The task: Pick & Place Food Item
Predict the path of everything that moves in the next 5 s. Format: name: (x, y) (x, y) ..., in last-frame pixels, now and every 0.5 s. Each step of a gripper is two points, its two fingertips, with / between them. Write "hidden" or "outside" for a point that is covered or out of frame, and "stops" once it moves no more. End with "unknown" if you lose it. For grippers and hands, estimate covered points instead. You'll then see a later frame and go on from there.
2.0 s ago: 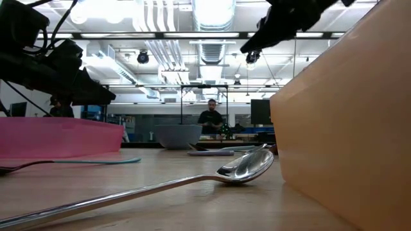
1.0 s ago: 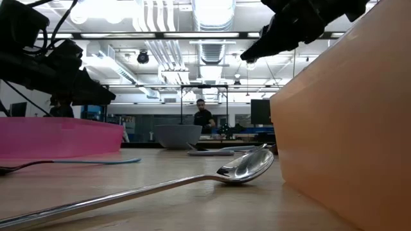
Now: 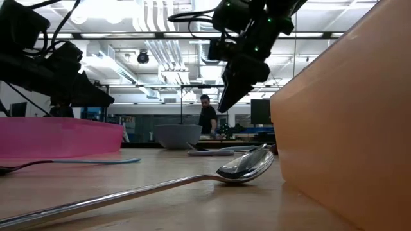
gray-handled spoon: (227, 152) (227, 152) (227, 152) (227, 152) (227, 152) (227, 152) (227, 152) (227, 152) (227, 151) (214, 133) (183, 93)
robot's right gripper: (221, 112)/(220, 111) (232, 127)/(231, 126) (213, 110)/(212, 112) (225, 116)/(223, 116) (234, 143)/(233, 142) (237, 151)/(237, 150) (238, 158)/(237, 156) (238, 158)/(238, 157) (236, 155)/(236, 155) (229, 136)/(229, 136) (186, 93)/(187, 93)

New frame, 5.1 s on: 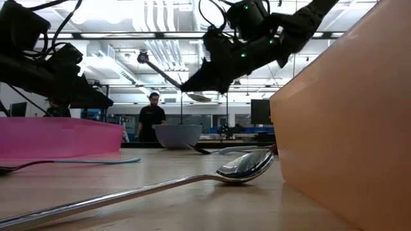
gray-handled spoon: (177, 84) (158, 80) (133, 76) (128, 75) stops
robot's left gripper: (108, 106)/(112, 104) (107, 108)/(111, 106) (107, 108)/(111, 106) (107, 108)/(111, 106) (107, 108)/(111, 106) (113, 95)/(118, 84) (119, 80)/(119, 68) (119, 71)/(121, 59) (120, 64)/(121, 52) (120, 59)/(120, 58) (120, 59)/(120, 59)
robot's right gripper: (180, 90)/(180, 90) (159, 85)/(159, 85) (131, 82)/(131, 82) stops

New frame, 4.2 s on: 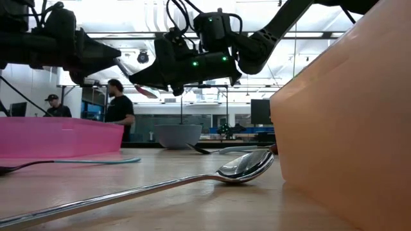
robot's right gripper: (130, 79)/(130, 79) (130, 79)/(131, 79) (130, 79)/(130, 79) (130, 79)/(130, 80) (125, 80)/(125, 80) (125, 80)/(125, 80) (125, 80)/(125, 81) (125, 81)/(125, 81) (125, 81)/(125, 81) (125, 81)/(126, 81) (120, 76)/(128, 84)

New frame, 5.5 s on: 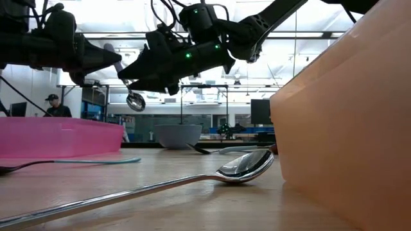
gray-handled spoon: (124, 78) (120, 78) (96, 69) (76, 93) (62, 119) hidden hidden hidden hidden hidden hidden
robot's left gripper: (120, 60)/(120, 60) (119, 60)/(119, 59) (100, 46)/(101, 46) (81, 79)/(82, 78) (67, 107)/(68, 107) (65, 109)/(72, 108) (71, 108)/(78, 106) (99, 92)/(104, 90) (126, 56)/(128, 54) stops

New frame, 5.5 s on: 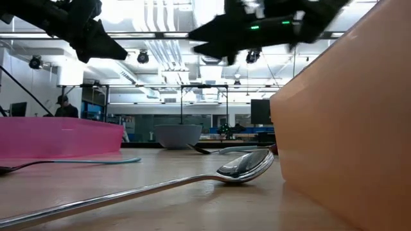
thin-handled metal spoon: (218, 151) (218, 151) (218, 151) (218, 151) (218, 151) (218, 151) (218, 151) (218, 151) (217, 151) (216, 151) (209, 149)
robot's left gripper: (126, 57)/(127, 55) (140, 54)/(142, 51) (154, 51)/(155, 49) (150, 55)/(152, 53) (161, 58)/(162, 53) (197, 100)/(203, 96) (206, 126)/(216, 126) (209, 142)/(219, 144) (209, 151)/(216, 155) (204, 156)/(207, 158) (205, 157)/(205, 157)
robot's right gripper: (185, 37)/(191, 50) (253, 14)/(250, 29) (279, 16)/(273, 31) stops

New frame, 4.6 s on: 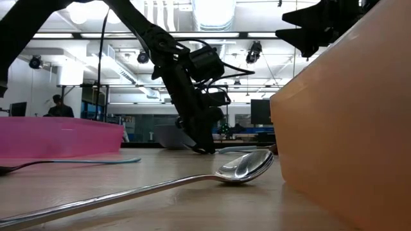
thin-handled metal spoon: (216, 151) (207, 149) (198, 147) (191, 145) (192, 146) (196, 151) (196, 151) (196, 151) (196, 151) (194, 146) (193, 141)
robot's left gripper: (204, 156)/(206, 158) (205, 157)/(205, 157) (197, 149)/(197, 149) (190, 142)/(190, 142) (191, 144)/(191, 144) (188, 153)/(188, 153) (187, 153)/(190, 154) (186, 153)/(190, 154) (189, 154)/(189, 154) (188, 151)/(188, 151) (188, 140)/(188, 140)

